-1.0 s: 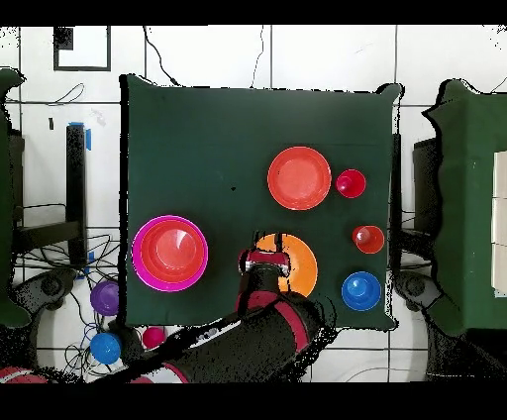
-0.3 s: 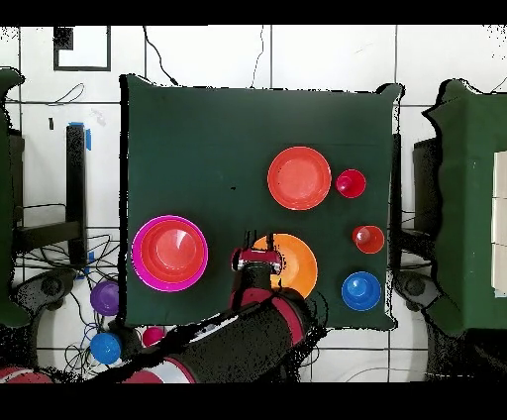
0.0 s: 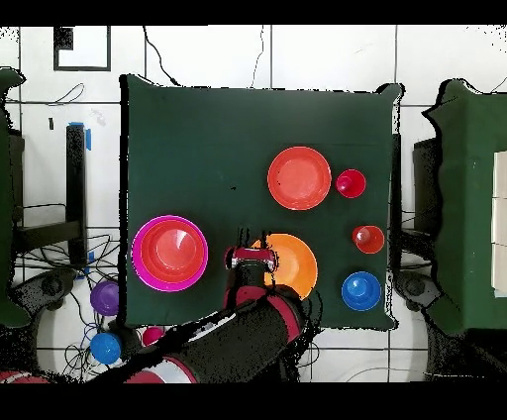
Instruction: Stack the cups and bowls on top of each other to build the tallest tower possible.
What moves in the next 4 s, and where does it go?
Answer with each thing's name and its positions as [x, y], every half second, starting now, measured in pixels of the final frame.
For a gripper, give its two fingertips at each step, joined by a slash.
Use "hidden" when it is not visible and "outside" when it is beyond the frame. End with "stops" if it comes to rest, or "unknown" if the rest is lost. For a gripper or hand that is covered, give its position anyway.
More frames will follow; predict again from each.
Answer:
orange bowl: [281, 270] [281, 270] [281, 270] [281, 270] [279, 270] [285, 262] [286, 254] [288, 258] [293, 261]
gripper: [245, 229]/[262, 230] [242, 225]/[258, 227] [248, 225]/[263, 227] [260, 226]/[275, 230] [266, 227]/[279, 232] [254, 225]/[267, 230] [250, 230]/[262, 235] [248, 237]/[260, 244] [248, 246]/[260, 253]

